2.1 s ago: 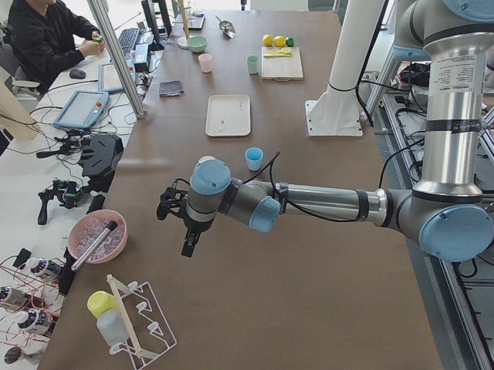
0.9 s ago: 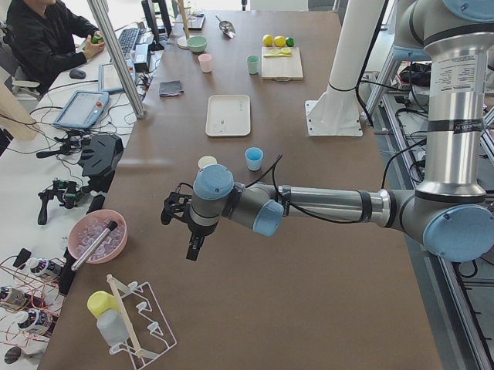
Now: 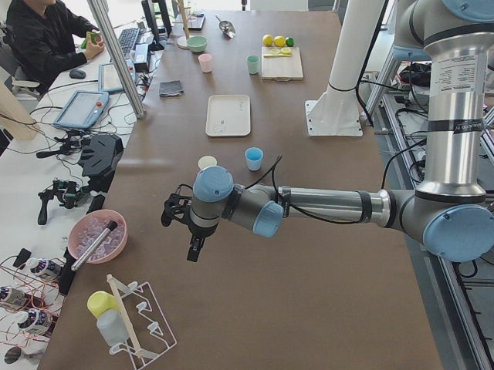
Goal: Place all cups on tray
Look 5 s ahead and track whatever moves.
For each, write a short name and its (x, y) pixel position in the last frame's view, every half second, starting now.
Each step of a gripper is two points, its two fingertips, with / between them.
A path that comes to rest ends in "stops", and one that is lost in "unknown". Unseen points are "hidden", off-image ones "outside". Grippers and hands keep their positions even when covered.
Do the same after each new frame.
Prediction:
robot's left gripper: (193, 256)/(202, 230) (193, 255)/(202, 229) (191, 238)/(203, 215) (188, 212)/(201, 191) (196, 193)/(204, 172) (205, 183)/(209, 162) (207, 182)/(211, 162) (209, 184)/(213, 163) stops
robot's right gripper: (244, 11)/(245, 6) (243, 11)/(245, 6) (240, 10)/(241, 4) (235, 9)/(236, 4) (235, 19)/(236, 14) (237, 31)/(237, 27) (241, 46)/(241, 40) (248, 57)/(248, 51) (252, 58)/(252, 52) (254, 61)/(254, 56) (253, 60)/(253, 60)

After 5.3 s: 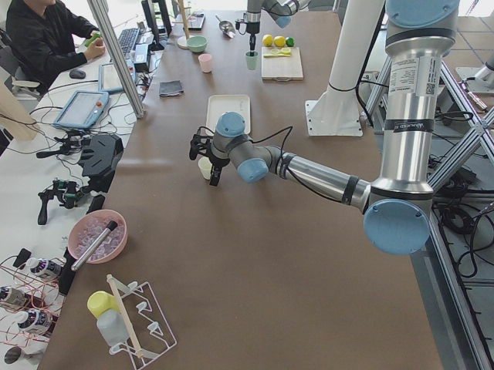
blue cup: hidden hidden (254, 159) (254, 159) (254, 159) (253, 157) (249, 149) (245, 141) (242, 133) (241, 127) (241, 120)
green cup: (252, 60) (245, 55) (237, 56) (236, 62) (236, 70) (236, 77) (236, 87) (236, 93) (235, 97) hidden hidden
robot's left gripper: (212, 183)/(216, 163) (223, 176)/(226, 156) (243, 165)/(245, 146) (249, 166)/(251, 149) (252, 170)/(254, 156) (254, 165)/(254, 160) (250, 155)/(250, 155) (245, 151)/(246, 150) (242, 142)/(242, 142) (236, 128)/(236, 128) (240, 120)/(240, 120)
robot's right gripper: (250, 55)/(250, 55) (243, 51)/(243, 51) (236, 54)/(236, 53) (234, 59)/(234, 58) (235, 66)/(235, 66) (238, 73)/(238, 73) (238, 82)/(238, 82) (235, 89)/(235, 89) (235, 92)/(235, 89) (228, 79)/(231, 73) (219, 60)/(223, 54)

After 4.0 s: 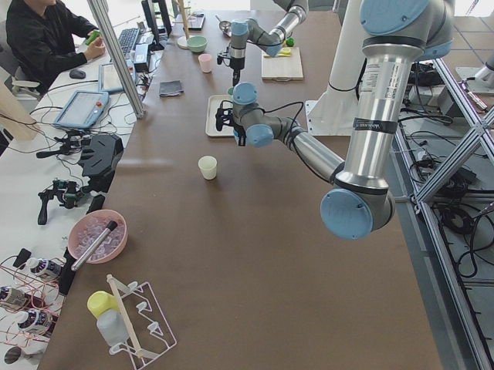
blue cup: (242, 133) (241, 127) (241, 121) (240, 114) (239, 115) (237, 118) stops
robot's left gripper: (242, 143)/(242, 142) (236, 129)/(236, 128) (240, 120)/(240, 120) (240, 120)/(240, 119) (237, 121)/(237, 120) (235, 123)/(235, 119) (234, 121)/(234, 107) (229, 115)/(231, 100) (213, 121)/(217, 105) (189, 148)/(197, 132) (182, 170)/(193, 154)
robot's right gripper: (235, 92)/(235, 89) (228, 80)/(231, 74) (219, 61)/(223, 55) (213, 49)/(216, 42) (209, 49)/(213, 42) (206, 51)/(210, 43) (206, 53)/(210, 45) (207, 58)/(210, 50) (209, 61)/(210, 58) (208, 59)/(208, 58) (205, 54)/(205, 53)

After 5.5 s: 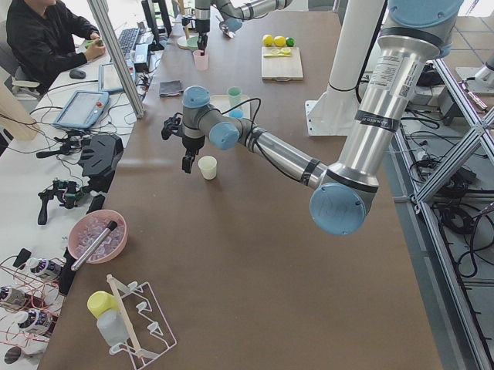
cream cup: (208, 167) (208, 167) (208, 167) (208, 167) (202, 157) (196, 145) (191, 134) (197, 123) (204, 117) (211, 118) (218, 119)
pink cup: (201, 60) (201, 68) (204, 73) (208, 79) (211, 83) (213, 88) (215, 93) (216, 95) (216, 97) hidden hidden
robot's left gripper: (188, 173)/(195, 156) (200, 172)/(205, 155) (198, 180)/(203, 163) (202, 180)/(208, 164) (205, 172)/(206, 170) (190, 154)/(190, 153) (189, 135)/(190, 135) (196, 124)/(196, 124) (205, 118)/(205, 118) (215, 116)/(215, 116) (216, 122)/(216, 122)
robot's right gripper: (202, 57)/(202, 57) (203, 65)/(203, 65) (205, 69)/(205, 69) (209, 75)/(209, 75) (213, 81)/(213, 80) (216, 85)/(216, 84) (216, 88)/(217, 88) (217, 92)/(217, 92) (211, 89)/(214, 83) (202, 74)/(207, 68) (202, 56)/(206, 50)

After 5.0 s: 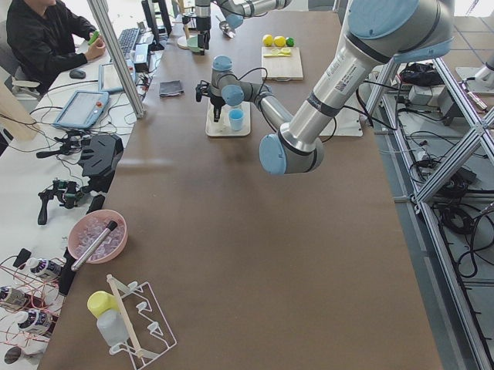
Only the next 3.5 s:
robot's left gripper: (216, 122)/(216, 122) (216, 118)/(217, 110) (209, 114)/(213, 100) (199, 138)/(205, 124) (191, 165)/(198, 150) (187, 194)/(197, 175) (203, 234)/(211, 210) (225, 263)/(233, 236)
robot's right gripper: (202, 56)/(206, 51) (204, 44)/(207, 39) (208, 30)/(212, 26) (216, 27)/(220, 21) (223, 21)/(226, 14) (235, 10)/(235, 3) (244, 5)/outside (246, 5)/outside

